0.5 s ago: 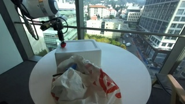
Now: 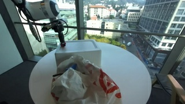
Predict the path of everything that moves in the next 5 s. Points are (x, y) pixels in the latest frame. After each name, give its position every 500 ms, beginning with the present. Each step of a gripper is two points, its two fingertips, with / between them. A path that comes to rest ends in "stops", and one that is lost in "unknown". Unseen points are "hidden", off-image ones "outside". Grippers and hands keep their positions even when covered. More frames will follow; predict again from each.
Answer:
red toy strawberry: (63, 45) (62, 44) (62, 43) (61, 54) (60, 68) hidden hidden hidden hidden hidden hidden
gripper: (65, 46)/(65, 44) (64, 43)/(64, 41) (65, 41)/(66, 40) (63, 56)/(62, 54) (64, 74)/(61, 70) (68, 78)/(62, 72) (64, 68)/(55, 61) (56, 67)/(44, 62) (55, 73)/(41, 70) (63, 71)/(49, 70) (65, 72)/(56, 71)

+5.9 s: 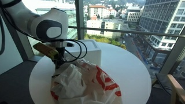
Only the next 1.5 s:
gripper: (58, 69)/(57, 68) (64, 63)/(64, 62) (65, 48)/(64, 48) (62, 53)/(61, 53)

